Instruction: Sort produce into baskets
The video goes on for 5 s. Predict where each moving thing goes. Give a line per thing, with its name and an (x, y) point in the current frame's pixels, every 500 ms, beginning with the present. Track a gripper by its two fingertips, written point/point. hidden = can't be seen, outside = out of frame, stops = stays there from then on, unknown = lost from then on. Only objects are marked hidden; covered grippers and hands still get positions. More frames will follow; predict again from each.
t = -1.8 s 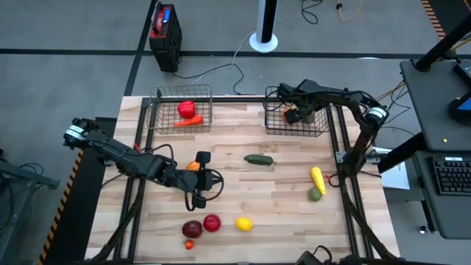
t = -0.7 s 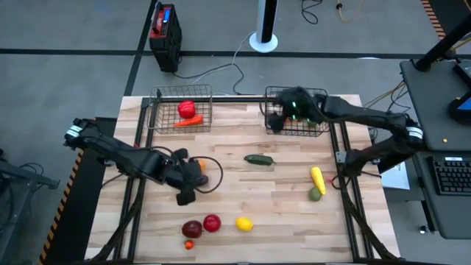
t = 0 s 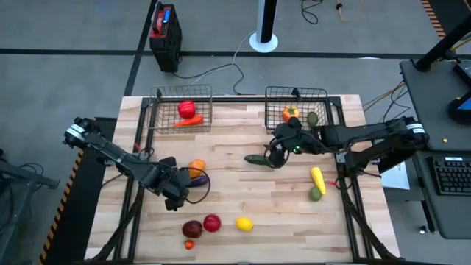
purple eggplant: (194, 181) (194, 181) (194, 181) (195, 182) (199, 185) hidden hidden hidden hidden hidden (170, 113)
robot's left gripper: (179, 179)/(180, 188) (182, 177)/(185, 189) (185, 180)/(187, 189) (186, 185)/(187, 189) (190, 173)/(190, 177) (176, 125)/(178, 129) (163, 109)/(166, 111) (161, 110)/(164, 113) stops

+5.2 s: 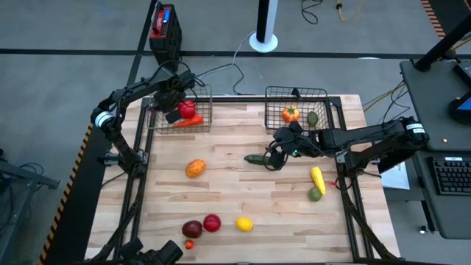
robot's left gripper: (160, 107)/(162, 110) (161, 105)/(163, 110) (161, 105)/(164, 110) (161, 103)/(166, 111) (168, 100)/(174, 108) (183, 120)/(189, 129) (194, 154)/(196, 164) (202, 178)/(202, 190) (199, 195)/(199, 207) (197, 204)/(198, 217) (197, 203)/(198, 215)
robot's right gripper: (266, 148)/(273, 137) (266, 149)/(273, 137) (266, 149)/(273, 137) (266, 149)/(273, 137) (266, 149)/(273, 137) (266, 154)/(272, 142) (265, 172)/(269, 159) (261, 191)/(263, 177) (237, 210)/(237, 193) (221, 229)/(219, 209) (215, 234)/(214, 214)

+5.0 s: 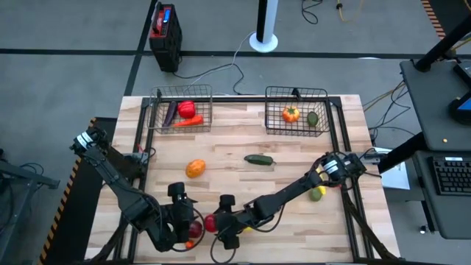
large red tomato: (212, 223) (212, 223) (212, 223) (219, 212) (226, 200) (233, 188) (233, 188) (234, 191) (235, 192) (233, 190) (226, 185)
robot's left gripper: (197, 203)/(198, 215) (198, 202)/(199, 214) (198, 200)/(199, 213) (202, 196)/(203, 208) (221, 200)/(221, 211) (223, 181)/(223, 194) (223, 182)/(221, 199) (232, 183)/(232, 199) (235, 182)/(234, 198) (234, 183)/(233, 198) (223, 178)/(222, 193)
robot's right gripper: (215, 234)/(214, 214) (213, 233)/(211, 215) (213, 231)/(212, 216) (223, 222)/(222, 205) (239, 204)/(234, 193) (239, 192)/(232, 184) (238, 192)/(232, 183) (239, 194)/(233, 184) (240, 195)/(232, 185) (239, 195)/(232, 186) (241, 195)/(235, 183)

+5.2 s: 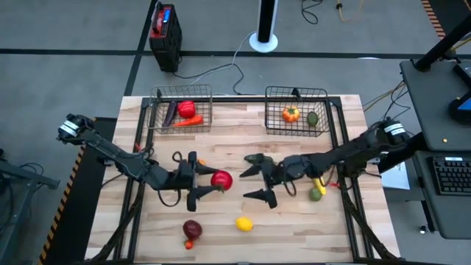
large red tomato: (222, 181) (224, 182) (227, 184) (227, 185) (227, 184) (228, 182) (250, 145) (275, 117) (283, 112) stops
robot's right gripper: (243, 195)/(240, 177) (240, 196)/(242, 175) (232, 194)/(235, 173) (231, 194)/(233, 174) (230, 193)/(231, 175) (230, 191)/(232, 174) (246, 158)/(254, 143) (274, 118)/(286, 111) (278, 115)/(289, 109) (278, 115)/(287, 109) (275, 116)/(284, 109)

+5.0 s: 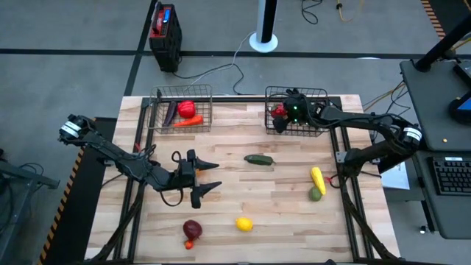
robot's left gripper: (219, 166)/(222, 182) (219, 166)/(222, 182) (219, 166)/(222, 181) (219, 166)/(222, 181) (219, 166)/(222, 181) (219, 166)/(222, 182) (222, 150)/(226, 167) (222, 157)/(225, 175) stops
robot's right gripper: (275, 116)/(284, 109) (278, 113)/(288, 107) (276, 119)/(286, 113) (276, 118)/(285, 112) (275, 118)/(286, 111) (278, 112)/(289, 105) (285, 110)/(294, 105) (284, 113)/(285, 113) (277, 113)/(277, 113) stops

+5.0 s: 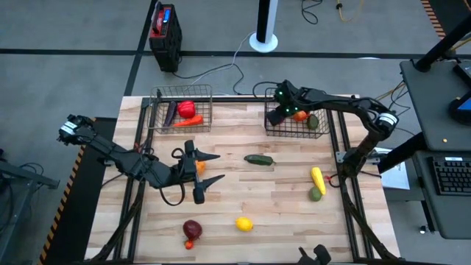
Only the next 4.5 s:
robot's left gripper: (221, 157)/(225, 174) (221, 157)/(225, 174) (221, 157)/(225, 174) (221, 157)/(225, 174) (221, 157)/(225, 175) (221, 157)/(225, 175) (221, 157)/(225, 174) (220, 158)/(224, 175) (223, 163)/(227, 179) (225, 170)/(229, 185)
robot's right gripper: (277, 113)/(277, 113) (280, 115)/(280, 115) (285, 115)/(285, 115) (290, 113)/(290, 113) (302, 107)/(302, 107) (303, 106)/(303, 106) (305, 111)/(305, 111) (307, 114)/(307, 114) (297, 107)/(297, 107) (274, 125)/(274, 125)

